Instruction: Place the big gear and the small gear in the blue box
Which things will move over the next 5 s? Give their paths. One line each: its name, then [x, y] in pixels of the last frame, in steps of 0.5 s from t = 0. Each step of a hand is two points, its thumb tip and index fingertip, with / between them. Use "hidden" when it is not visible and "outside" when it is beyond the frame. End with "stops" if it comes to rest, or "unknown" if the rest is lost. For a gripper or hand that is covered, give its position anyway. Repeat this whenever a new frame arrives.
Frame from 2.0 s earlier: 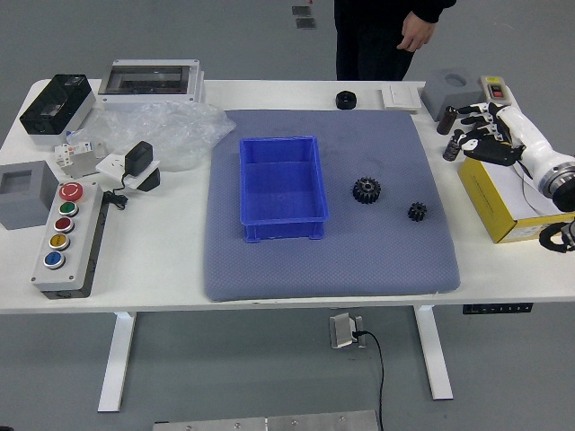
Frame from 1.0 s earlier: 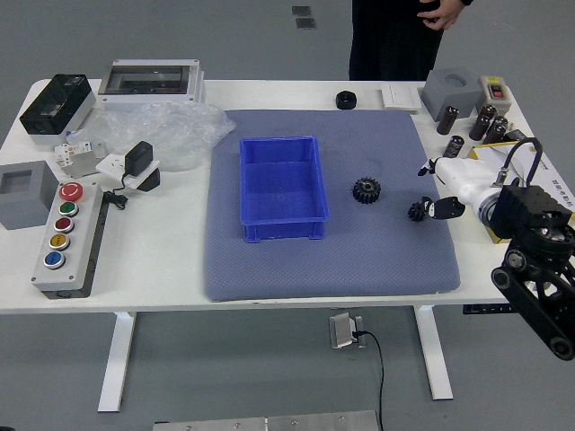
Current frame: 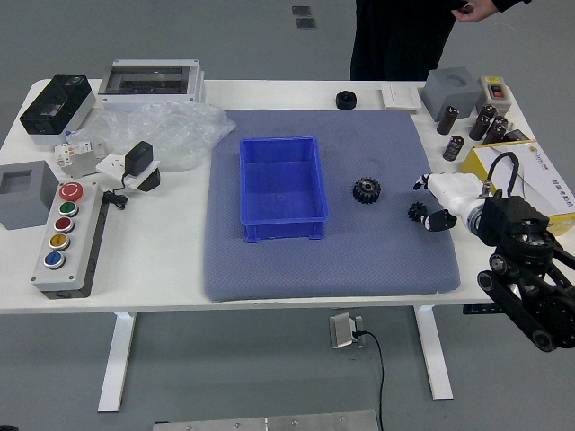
small black gear: [417, 212] [417, 212] [417, 212] [417, 212] [419, 211] [416, 198] [388, 155] [334, 140] [301, 162] [307, 195] [310, 208]
white five-fingered robot hand: [423, 218]/[414, 189] [419, 222]/[411, 192] [418, 225]/[410, 197] [418, 225]/[413, 203] [417, 221]/[414, 202] [414, 207]/[413, 188] [386, 166]/[385, 145] [333, 152]/[330, 129] [292, 165]/[290, 136] [280, 178]/[277, 133] [301, 171]/[299, 123]
human hand on the right: [452, 11]/[459, 20] outside outside [397, 2]/[399, 12] [388, 5]/[396, 13] [379, 1]/[386, 6] outside [428, 18]/[436, 23] [438, 13]/[448, 17] outside outside

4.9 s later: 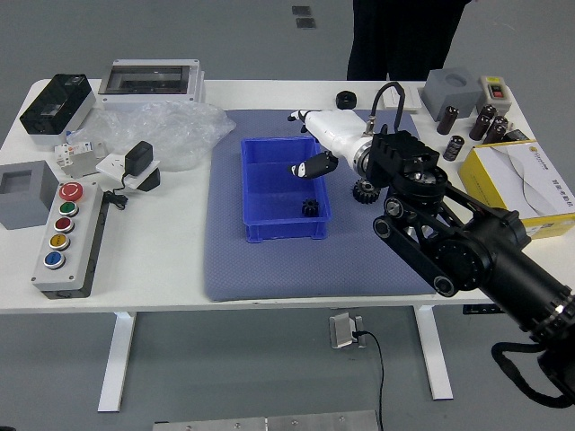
big black gear: [367, 190] [367, 190] [367, 190] [367, 190] [367, 190] [367, 190] [367, 190] [367, 190] [365, 189] [371, 171] [357, 131]
white five-fingered robot hand: [291, 170]/[288, 119] [340, 176]/[343, 142] [364, 189]/[363, 159] [363, 194]/[358, 159] [366, 196]/[359, 162] [367, 203]/[361, 170] [367, 207]/[361, 174] [365, 205]/[362, 178] [361, 201]/[363, 177] [367, 181]/[372, 157] [352, 145]/[358, 114]
human hand on the right: outside outside outside [470, 30]/[466, 36] [404, 25]/[411, 31] [369, 23]/[380, 29] [381, 2]/[385, 10] [382, 19]/[393, 29] [389, 29]/[400, 37] [425, 40]/[432, 42] outside

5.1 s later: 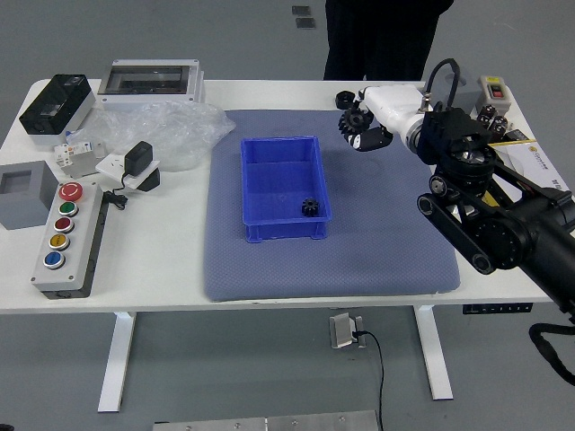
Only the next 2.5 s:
big black gear: [354, 123] [287, 143] [284, 164] [262, 209] stops
white five-fingered robot hand: [349, 138]/[355, 106] [287, 160]/[287, 126] [282, 179]/[283, 149] [280, 170]/[286, 114] [345, 126]/[363, 81] [433, 105]/[429, 77]

